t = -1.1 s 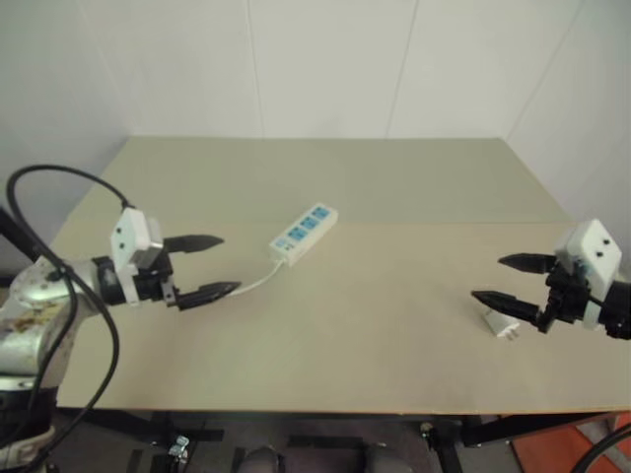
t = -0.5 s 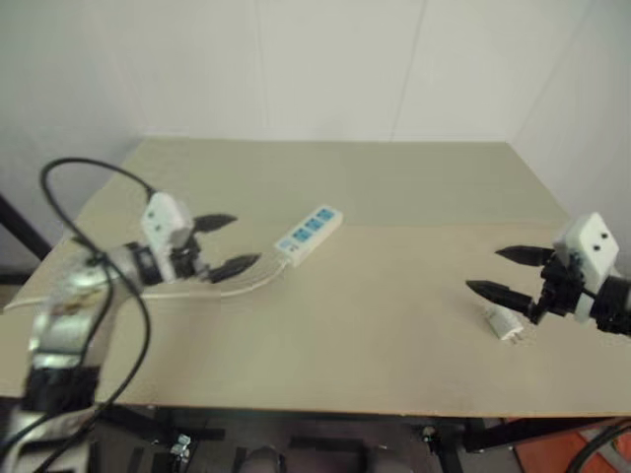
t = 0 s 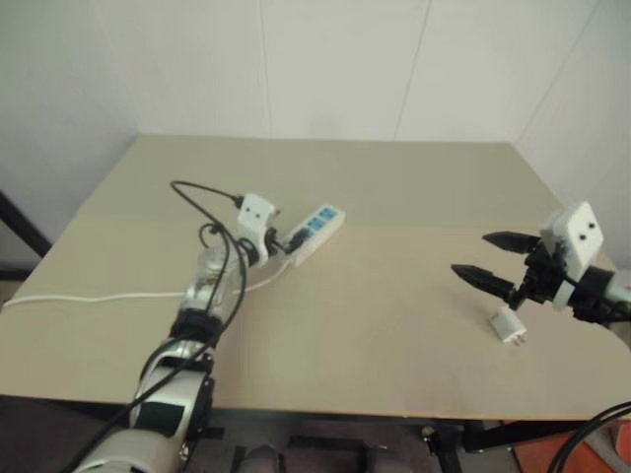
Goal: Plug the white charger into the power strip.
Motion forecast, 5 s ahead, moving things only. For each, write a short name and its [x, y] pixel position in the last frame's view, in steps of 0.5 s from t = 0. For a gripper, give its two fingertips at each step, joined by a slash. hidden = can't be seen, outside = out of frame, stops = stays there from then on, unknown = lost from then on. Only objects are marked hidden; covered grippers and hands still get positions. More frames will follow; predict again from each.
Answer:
white power strip with blue sockets: [309, 235] [310, 235] [323, 244] [347, 282] [365, 330] [369, 326] [369, 326] [369, 326] [368, 326] stops
white charger: [507, 325] [507, 325] [507, 325] [507, 325] [508, 325] [512, 326] [512, 326] [512, 326] [510, 326] [485, 315] [387, 259]
left gripper: [280, 212]/[310, 231] [285, 237]/[314, 251] [299, 248]/[321, 264] [320, 273]/[334, 299] [335, 305]/[336, 343] [340, 303]/[341, 341] [340, 303]/[341, 341] [339, 305]/[342, 342] stops
right gripper: [481, 236]/[451, 266] [478, 234]/[447, 264] [477, 232]/[446, 263] [487, 231]/[454, 257] [508, 244]/[472, 258] [522, 284]/[494, 298] [515, 301]/[487, 314] [511, 309]/[481, 323] [508, 312]/[479, 327] [479, 299]/[462, 312] [381, 248]/[369, 256]

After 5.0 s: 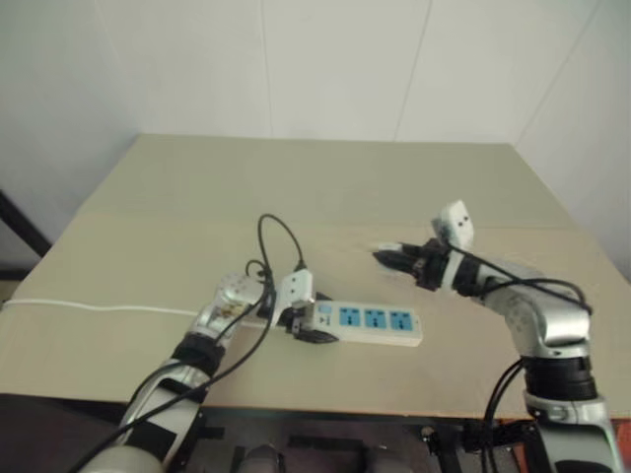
white charger: [390, 257] [341, 283] [335, 294] [338, 293] [342, 299] [352, 305] [353, 306] [346, 306] stops
left gripper: [335, 303]/[339, 340] [331, 302]/[336, 339] [328, 302]/[333, 340] [328, 302]/[333, 340] [329, 303]/[335, 341] [335, 306]/[339, 345] [333, 306]/[338, 345] [328, 306]/[333, 345] [328, 305]/[332, 344] [307, 294]/[309, 336] [268, 278]/[266, 325]
right gripper: [385, 246]/[372, 254] [333, 273]/[325, 284] [327, 284]/[318, 297] [331, 282]/[324, 295] [334, 287]/[327, 301] [346, 293]/[338, 310] [347, 295]/[338, 312] [342, 295]/[332, 316] [356, 297]/[346, 336] [400, 298]/[397, 335] [452, 292]/[445, 331]

